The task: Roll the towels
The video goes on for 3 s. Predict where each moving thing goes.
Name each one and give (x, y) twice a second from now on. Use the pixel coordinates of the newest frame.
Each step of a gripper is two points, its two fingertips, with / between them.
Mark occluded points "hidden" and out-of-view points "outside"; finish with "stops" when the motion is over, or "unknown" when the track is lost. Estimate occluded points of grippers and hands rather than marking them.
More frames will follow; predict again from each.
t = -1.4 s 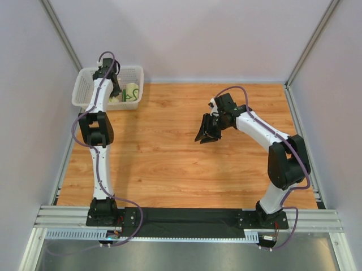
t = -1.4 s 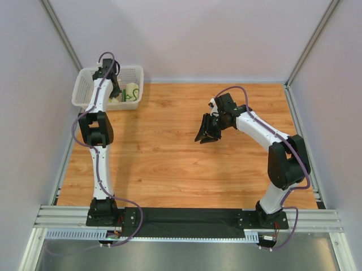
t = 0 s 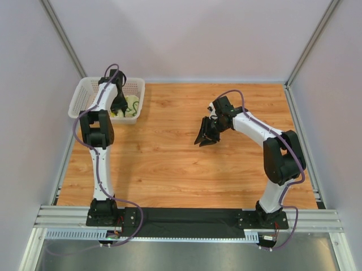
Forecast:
robot's left gripper: (117, 114)/(124, 112) (116, 112)/(127, 109) (112, 102)/(123, 99) (105, 111)/(117, 107) (98, 123)/(111, 120) (97, 125)/(107, 121) (94, 111)/(102, 105)

